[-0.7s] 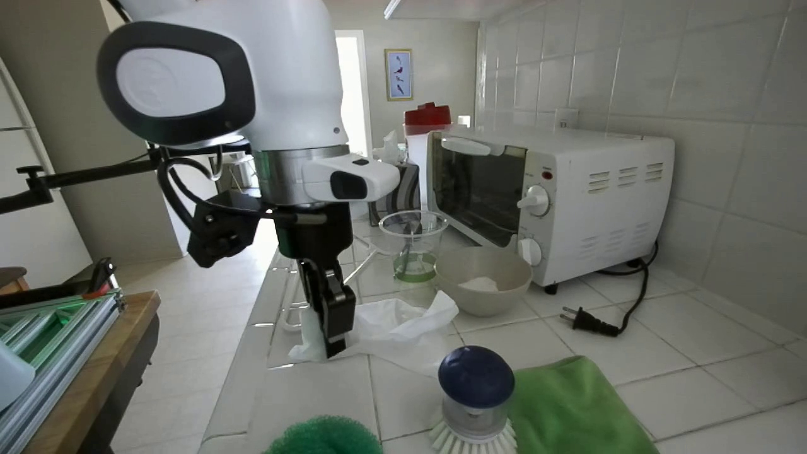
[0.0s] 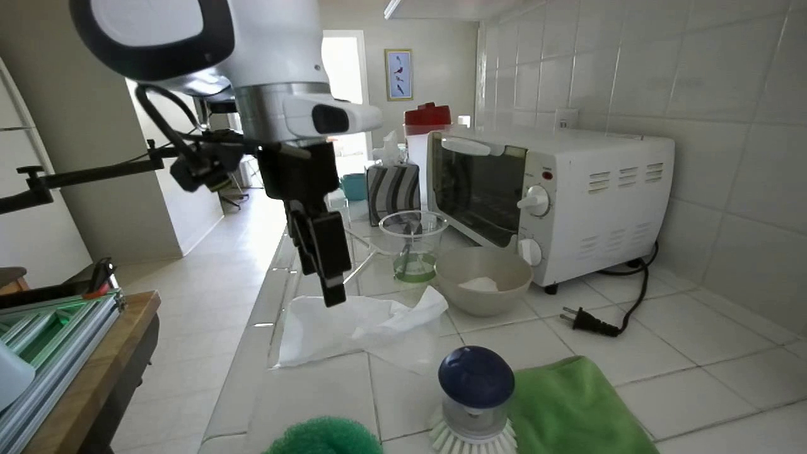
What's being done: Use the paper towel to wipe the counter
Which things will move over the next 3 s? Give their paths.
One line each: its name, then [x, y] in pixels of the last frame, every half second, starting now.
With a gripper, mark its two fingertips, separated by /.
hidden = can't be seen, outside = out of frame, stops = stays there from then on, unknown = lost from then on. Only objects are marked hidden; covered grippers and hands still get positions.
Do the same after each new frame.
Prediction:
gripper: [337, 303]/[313, 275] [312, 241]/[296, 218] [317, 220]/[303, 198] [326, 219]/[320, 197] [326, 222]/[322, 200] [327, 222]/[322, 201] [340, 194]/[333, 179]

